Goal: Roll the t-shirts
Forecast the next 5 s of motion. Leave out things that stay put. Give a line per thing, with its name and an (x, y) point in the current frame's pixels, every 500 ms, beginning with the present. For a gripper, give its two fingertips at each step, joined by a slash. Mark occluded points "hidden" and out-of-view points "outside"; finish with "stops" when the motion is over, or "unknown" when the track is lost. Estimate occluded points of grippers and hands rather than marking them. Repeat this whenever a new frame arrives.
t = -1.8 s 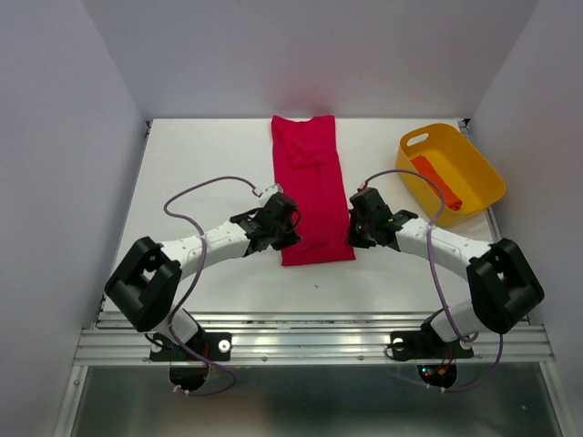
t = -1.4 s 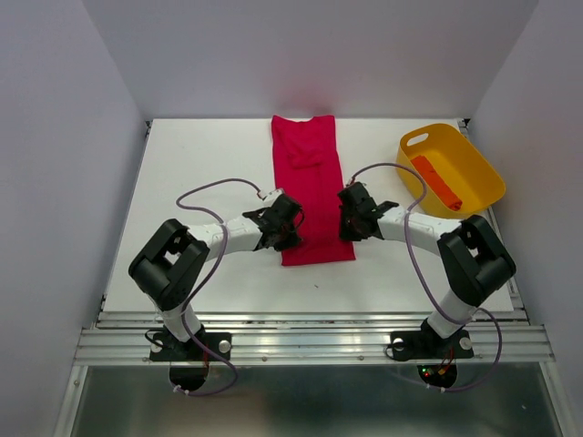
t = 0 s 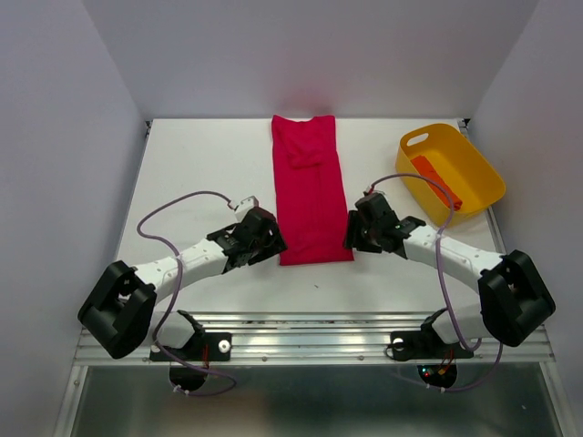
robot's left gripper: (266, 253)/(285, 245) (274, 263)/(289, 256) (280, 265)/(288, 260) (285, 263)/(285, 263) (284, 263)/(284, 263) (286, 259)/(286, 259) (283, 241)/(283, 241) (281, 232)/(281, 232) (281, 228)/(281, 228) (270, 226)/(285, 219) (283, 221)/(297, 217)
robot's right gripper: (344, 243)/(360, 245) (347, 255)/(363, 259) (347, 256)/(357, 260) (350, 256)/(350, 256) (349, 257)/(349, 257) (353, 260)/(353, 260) (350, 245)/(350, 245) (348, 232)/(348, 232) (347, 225)/(347, 225) (342, 216)/(353, 219) (344, 220)/(346, 220)

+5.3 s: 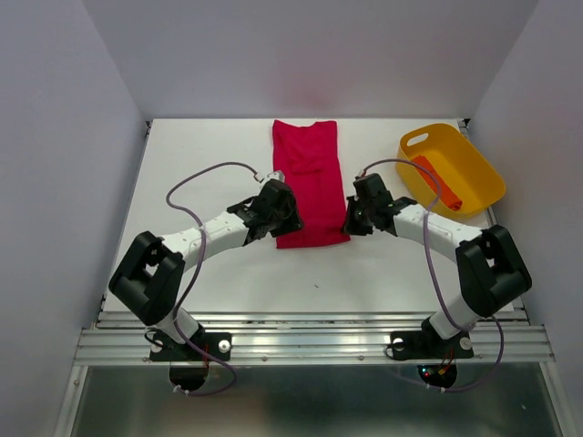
robot's left gripper: (291, 228)/(303, 225) (289, 230)/(301, 227) (281, 228)/(292, 224) (282, 221)/(292, 217) (295, 223)/(305, 220) (296, 224)/(306, 221) (283, 204)/(296, 200) (272, 234)/(288, 228) (274, 241)/(286, 236) (283, 240)/(283, 240) (281, 240)/(281, 240)
robot's right gripper: (340, 232)/(340, 232) (331, 218)/(331, 218) (332, 213)/(332, 213) (328, 219)/(328, 219) (333, 216)/(333, 216) (335, 219)/(335, 219) (344, 203)/(353, 205) (345, 224)/(359, 227) (343, 235)/(355, 238) (347, 236)/(347, 236) (347, 247)/(347, 247)

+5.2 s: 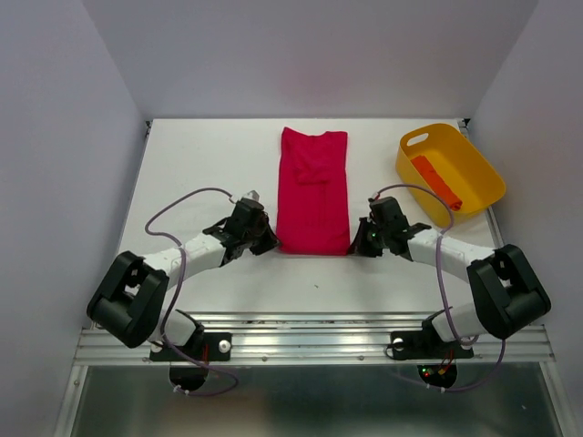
crimson t-shirt: (313, 193) (312, 197) (312, 201) stops
robot's left gripper: (280, 244)/(280, 244) (279, 246)/(279, 246) (278, 255)/(278, 255) (280, 240)/(280, 240) (286, 245)/(286, 245) (285, 239)/(285, 239) (265, 256)/(285, 249) (273, 260)/(281, 257) (270, 264)/(281, 260) (275, 264)/(277, 263) (277, 263)/(277, 263)
robot's right gripper: (347, 252)/(347, 252) (350, 252)/(350, 252) (348, 259)/(354, 260) (347, 241)/(347, 242) (338, 243)/(338, 243) (345, 238)/(345, 238) (348, 255)/(360, 258) (342, 259)/(353, 264) (341, 261)/(350, 264) (343, 263)/(351, 266) (346, 266)/(346, 266)

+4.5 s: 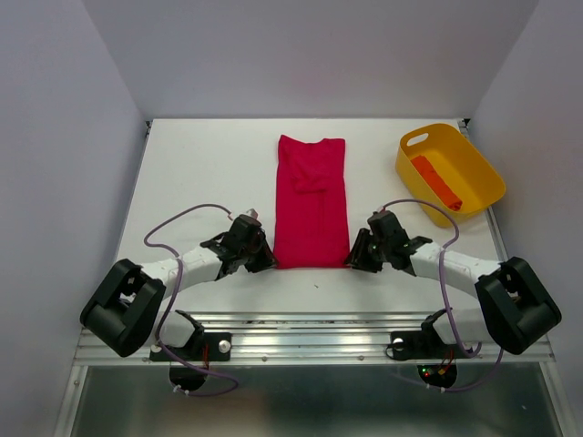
crimson t-shirt: (311, 205) (311, 205) (311, 199) (311, 195) (311, 190) stops
robot's left gripper: (275, 264)/(277, 263) (277, 263)/(277, 263) (280, 245)/(280, 245) (279, 230)/(279, 230) (279, 221)/(279, 221) (277, 211)/(277, 211) (268, 209)/(279, 206) (271, 194)/(271, 194) (282, 213)/(282, 213) (279, 209)/(279, 209) (300, 208)/(300, 208)
robot's right gripper: (343, 263)/(351, 266) (346, 266)/(346, 266) (345, 250)/(345, 250) (343, 233)/(343, 233) (343, 221)/(343, 221) (343, 216)/(343, 216) (343, 215)/(344, 216) (343, 203)/(346, 204) (336, 212)/(336, 212) (338, 211)/(338, 211) (319, 213)/(319, 213)

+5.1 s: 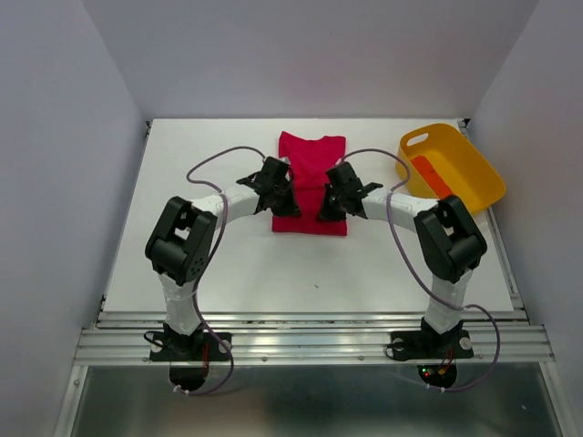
crimson t-shirt: (311, 186) (311, 186) (311, 186) (311, 186) (311, 186) (311, 186) (311, 185) (310, 188) (309, 196) stops
robot's left gripper: (300, 213)/(300, 213) (290, 211)/(290, 211) (286, 225)/(286, 225) (267, 215)/(277, 212) (265, 237)/(276, 233) (271, 233)/(276, 231) (275, 231)/(275, 231) (274, 231)/(274, 231) (271, 242)/(271, 242) (270, 244)/(270, 244) (271, 230)/(271, 230)
robot's right gripper: (319, 217)/(319, 217) (331, 211)/(331, 211) (337, 225)/(337, 225) (341, 215)/(351, 219) (338, 235)/(350, 242) (339, 230)/(346, 234) (343, 232)/(343, 232) (343, 232)/(343, 232) (347, 239)/(347, 239) (350, 242)/(350, 242) (349, 228)/(349, 228)

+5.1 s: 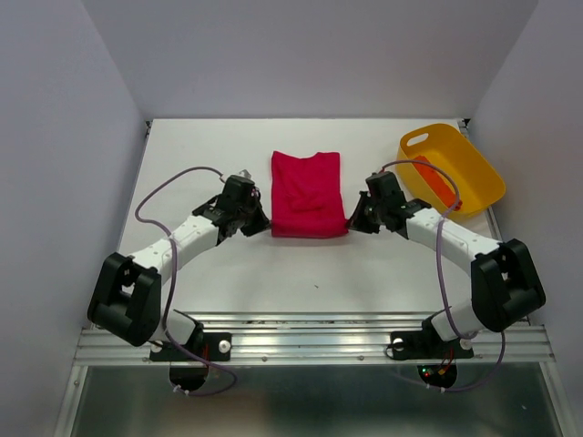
robot's left gripper: (270, 225)/(270, 225) (268, 213)/(268, 213) (261, 204)/(271, 200) (266, 193)/(266, 193) (282, 207)/(282, 207) (282, 201)/(282, 201) (295, 201)/(295, 201) (289, 202)/(289, 202) (285, 204)/(285, 204) (283, 214)/(283, 214) (301, 253)/(301, 253)
robot's right gripper: (348, 225)/(348, 225) (342, 212)/(342, 212) (339, 201)/(352, 205) (340, 198)/(340, 198) (331, 203)/(331, 203) (335, 200)/(335, 200) (317, 207)/(317, 207) (325, 198)/(325, 198) (334, 202)/(334, 202) (335, 201)/(335, 201) (332, 192)/(332, 192)

